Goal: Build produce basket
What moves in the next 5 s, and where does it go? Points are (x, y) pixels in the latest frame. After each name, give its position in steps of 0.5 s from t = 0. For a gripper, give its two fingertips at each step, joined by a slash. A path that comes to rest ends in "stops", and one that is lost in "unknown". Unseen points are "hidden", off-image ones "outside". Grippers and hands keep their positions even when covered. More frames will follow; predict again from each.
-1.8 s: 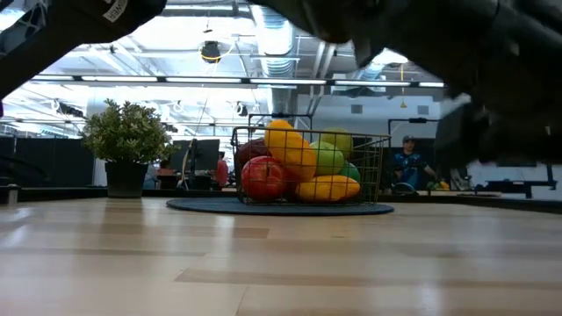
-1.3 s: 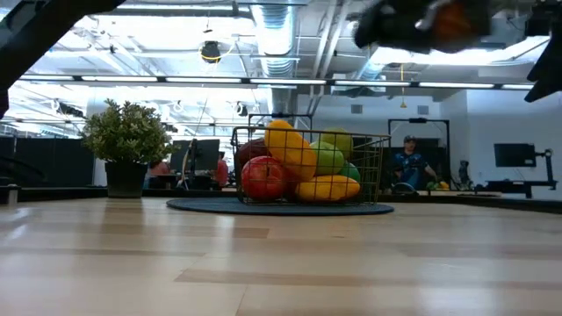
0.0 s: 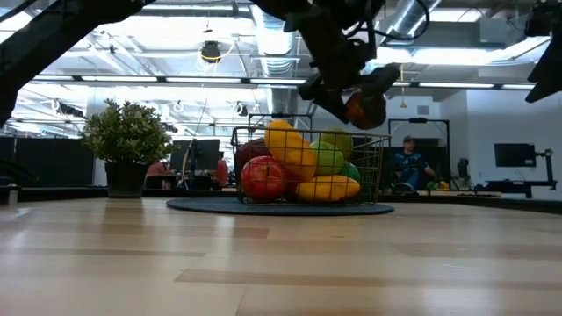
red-orange apple: (365, 109) (362, 124) (359, 139) stops
robot's left gripper: (350, 121)/(377, 123) (343, 129)/(372, 132) (343, 122)/(377, 126) (348, 44)/(383, 35) outside (161, 11)/(193, 6) (166, 15)/outside outside (125, 66)/(61, 14) (149, 81)/(113, 51) (160, 94)/(148, 73)
robot's right gripper: (530, 80)/(528, 100) (530, 80)/(528, 100) (530, 80)/(528, 100) (530, 80)/(528, 100) (498, 50)/(495, 75) (486, 19)/(482, 50) (471, 21)/(467, 56) (458, 32)/(452, 67) (443, 72)/(440, 101) stops

